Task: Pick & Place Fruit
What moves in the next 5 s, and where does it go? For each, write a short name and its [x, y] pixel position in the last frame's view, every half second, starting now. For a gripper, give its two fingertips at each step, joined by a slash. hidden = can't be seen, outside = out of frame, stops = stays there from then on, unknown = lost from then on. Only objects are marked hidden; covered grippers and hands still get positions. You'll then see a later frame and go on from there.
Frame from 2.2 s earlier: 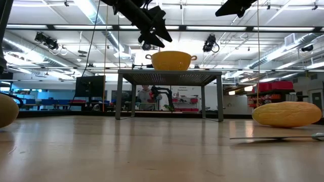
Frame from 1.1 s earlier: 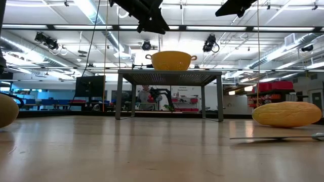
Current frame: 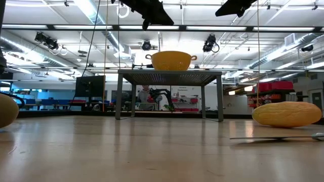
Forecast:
robot's left gripper: [173, 24]/[173, 24] [178, 11]/[178, 11] outside outside outside outside outside outside outside outside outside
robot's right gripper: [216, 15]/[216, 15] [216, 15]/[216, 15] [214, 13]/[214, 13] [214, 13]/[214, 13] [214, 13]/[214, 13] [214, 12]/[214, 12] [214, 11]/[214, 11] [213, 9]/[213, 9] [213, 9]/[213, 9] [214, 7]/[214, 7] [226, 20]/[226, 20]

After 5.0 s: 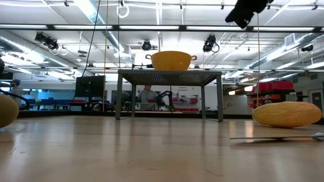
robot's right gripper: [226, 20]/[226, 20] [239, 40]/[239, 40] [250, 57]/[250, 57] [269, 73]/[265, 77] [273, 73]/[266, 81] [272, 85]/[265, 92] [273, 98]/[269, 102] [271, 101]/[272, 105] [275, 113]/[277, 116] [276, 115]/[277, 118] [284, 121]/[283, 123]

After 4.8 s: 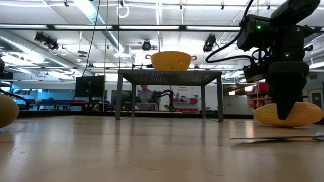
orange oblong fruit: [288, 114] [289, 114] [289, 113] [259, 87] [228, 61] [201, 35] [197, 32] [192, 29] [192, 27] [187, 31] [179, 38]
robot's right gripper: [281, 118]/[280, 121] [283, 121]/[282, 123] [285, 120]/[283, 122] [252, 86]/[246, 94] [222, 63]/[219, 72] [194, 33]/[195, 41] [192, 34]/[194, 41] [184, 28]/[188, 32] [187, 29]/[191, 33] [178, 18]/[181, 22] [171, 29]/[174, 33]

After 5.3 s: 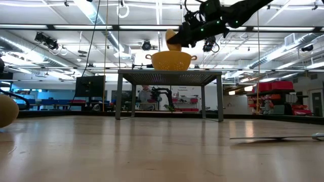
orange oblong fruit: [174, 41] [174, 42] [175, 46] [173, 59] hidden hidden hidden hidden hidden hidden hidden
robot's right gripper: [168, 41]/[171, 44] [168, 42]/[171, 45] [168, 45]/[172, 48] [169, 47]/[173, 50] [175, 33]/[179, 37] [179, 33]/[182, 38] [175, 28]/[177, 35] [174, 24]/[175, 30] outside/[188, 3] outside outside

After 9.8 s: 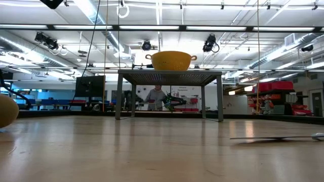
robot's left gripper: outside outside outside outside [10, 26]/outside [14, 58]/outside [2, 66]/outside [23, 90]/outside outside outside outside

